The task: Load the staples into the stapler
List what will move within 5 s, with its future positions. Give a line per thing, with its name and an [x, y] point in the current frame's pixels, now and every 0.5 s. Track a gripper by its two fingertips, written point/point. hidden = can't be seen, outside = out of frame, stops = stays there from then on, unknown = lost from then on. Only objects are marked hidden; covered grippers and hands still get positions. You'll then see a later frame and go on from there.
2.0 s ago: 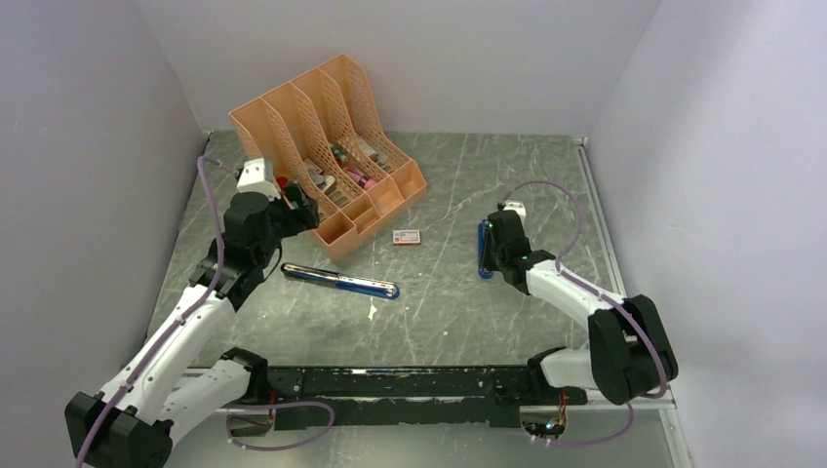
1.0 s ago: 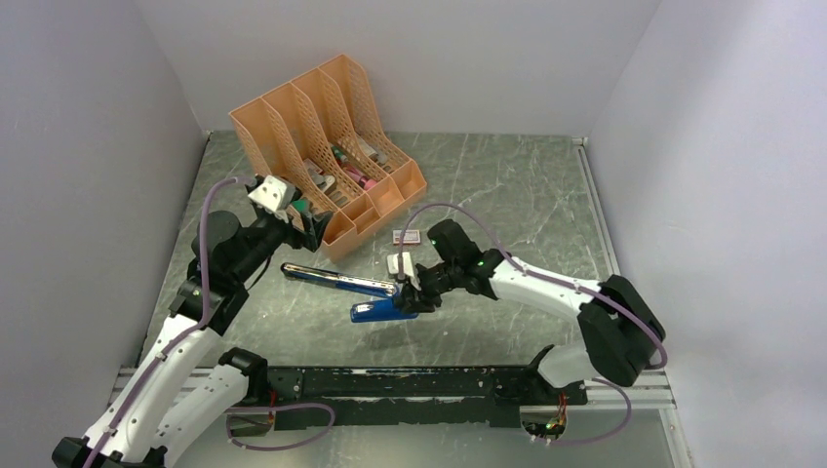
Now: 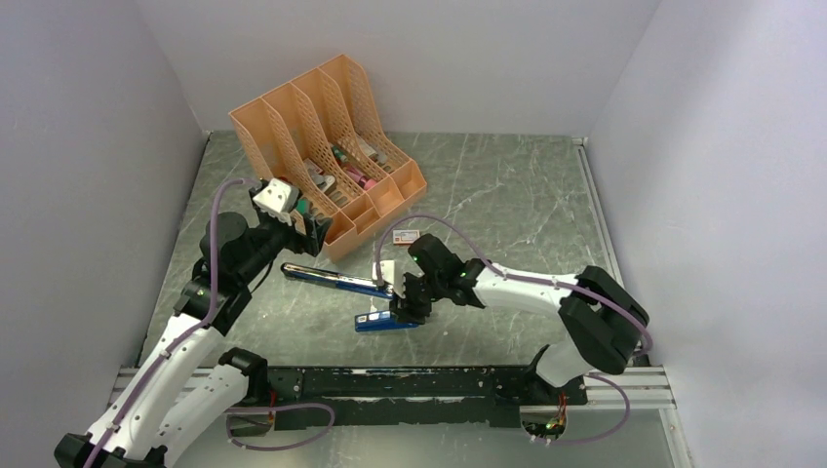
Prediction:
blue stapler: [388, 319] [388, 319] [388, 319] [389, 318] [391, 314] [393, 311] [394, 307] [394, 306] [390, 306] [387, 295] [385, 279]
robot's left gripper: [299, 201]/[331, 218] [317, 215]/[345, 238] [380, 271]/[394, 301] [400, 300]/[405, 331] [411, 300]/[414, 322] [412, 307]/[413, 312] [409, 290]/[412, 298] [407, 290]/[410, 299] [405, 292]/[408, 300] [401, 272]/[405, 280] [399, 250]/[405, 259]
robot's right gripper: [396, 321]/[396, 305] [416, 276]/[427, 264] [443, 245]/[463, 241] [445, 249]/[465, 241] [444, 255]/[458, 248] [447, 267]/[461, 264] [425, 291]/[439, 289] [421, 285]/[436, 282] [415, 295]/[429, 292] [403, 291]/[418, 289] [396, 291]/[411, 286]

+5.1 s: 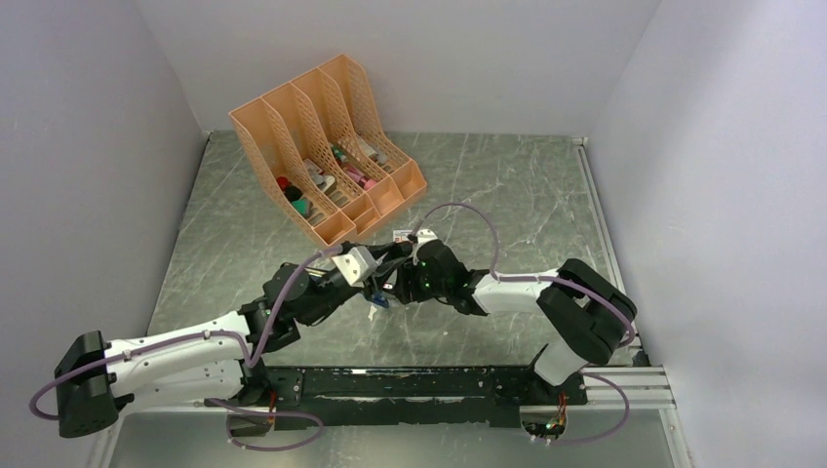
blue stapler: [384, 274] [375, 263] [358, 265] [372, 275] [376, 279] [381, 284] [391, 284] [373, 293] [358, 303] [369, 306] [384, 306]
robot's left gripper: [400, 246]/[406, 255] [386, 234]/[393, 243] [372, 241]/[378, 252] [389, 257]/[393, 269] [389, 258]/[393, 270] [385, 254]/[391, 272] [344, 221]/[367, 265] [298, 193]/[334, 224] [282, 191]/[318, 209] [279, 245]/[312, 232] [311, 285]/[344, 277]
robot's right gripper: [393, 293]/[408, 287] [403, 296]/[420, 288] [402, 283]/[415, 255] [382, 300]/[383, 269] [379, 301]/[378, 286] [378, 296]/[378, 288] [385, 293]/[385, 286] [379, 303]/[381, 297] [360, 312]/[361, 307] [373, 312]/[375, 307] [384, 313]/[386, 308]

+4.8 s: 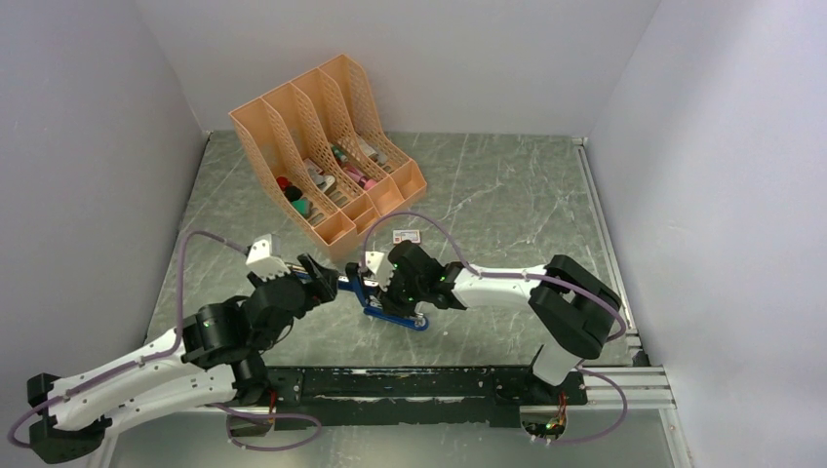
blue stapler: [384, 306] [385, 306] [386, 306] [377, 307] [371, 308] [363, 304] [340, 298] [329, 301] stops
robot's left gripper: [304, 280]/[337, 270] [326, 283]/[358, 278] [331, 280]/[363, 276] [302, 287]/[333, 272] [290, 292]/[319, 272] [278, 286]/[306, 265] [234, 228]/[268, 207] [239, 231]/[275, 211] [255, 231]/[294, 215] [301, 230]/[338, 222] [303, 226]/[341, 220]
robot's right gripper: [384, 312]/[386, 307] [384, 313]/[386, 308] [384, 314]/[386, 309] [384, 315]/[386, 310] [384, 314]/[386, 309] [382, 310]/[384, 304] [356, 301]/[357, 296] [345, 308]/[348, 301] [349, 285]/[359, 269] [408, 239]/[424, 228] [422, 229]/[427, 213]

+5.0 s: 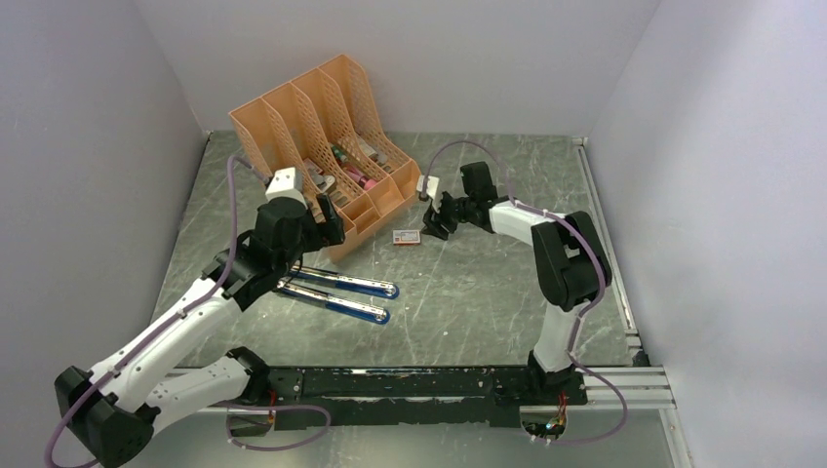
red and white staple box: [406, 237] [406, 237] [406, 238] [407, 237] [417, 245] [434, 267] [437, 271] [435, 270] stops
robot's left gripper: [304, 225]/[342, 219] [309, 217]/[342, 210] [315, 219]/[346, 214] [315, 219]/[346, 215] [333, 222]/[360, 221] [366, 243]/[385, 239] [394, 251]/[407, 247] [408, 264]/[419, 260] [417, 266]/[424, 263] stops
robot's right gripper: [421, 231]/[425, 215] [411, 239]/[411, 221] [406, 247]/[405, 229] [410, 243]/[409, 231] [419, 252]/[419, 240] [436, 275]/[437, 262] [438, 279]/[440, 266] [436, 277]/[438, 264] stops

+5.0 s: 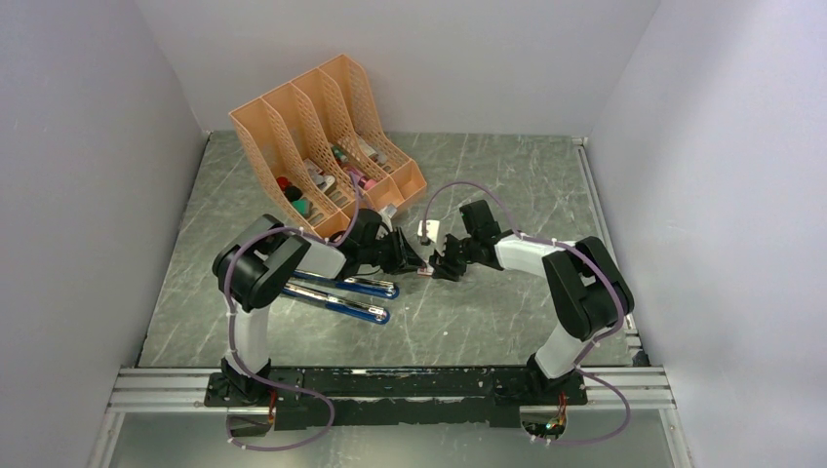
robot's right gripper: [432, 275]/[434, 262] [432, 275]/[434, 262] [430, 277]/[433, 261] [430, 264]/[437, 244] [448, 252]/[461, 249] [449, 270]/[457, 270] [449, 270]/[455, 271] [448, 269]/[450, 269] [451, 267]/[451, 267] [460, 269]/[460, 269] [444, 258]/[457, 259]

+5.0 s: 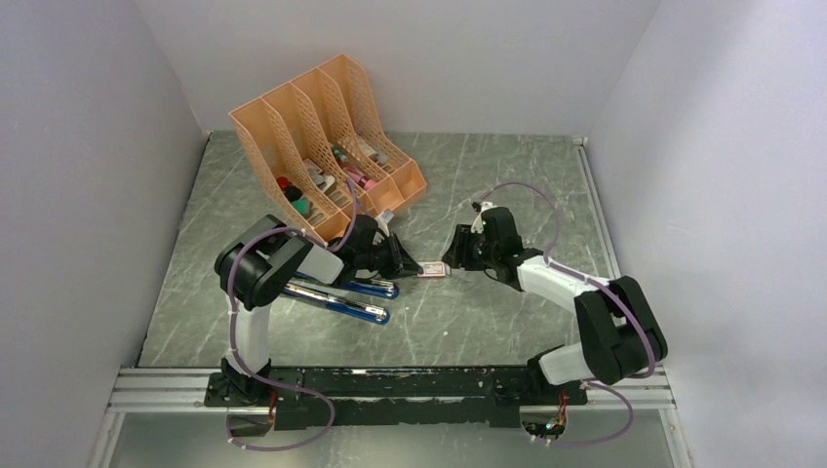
inner tray of staples: [438, 269] [437, 269] [439, 269] [441, 269] [444, 269] [451, 268] [458, 266] [464, 266] [457, 267] stops
robot's left gripper: [423, 273]/[424, 272] [423, 273]/[424, 272] [423, 273]/[424, 272] [423, 273]/[424, 272] [423, 273]/[424, 272] [421, 272]/[422, 271] [418, 269]/[419, 269] [409, 263]/[410, 262] [411, 260]/[418, 257] [423, 265]/[429, 263] [418, 269]/[425, 267]
robot's right gripper: [444, 258]/[457, 259] [443, 265]/[456, 266] [451, 264]/[457, 265] [453, 266]/[454, 266] [454, 267]/[454, 267] [465, 266]/[465, 266] [473, 266]/[473, 266] [482, 269]/[482, 269] [472, 269]/[472, 269] [465, 265]/[465, 265] [464, 265]/[464, 265]

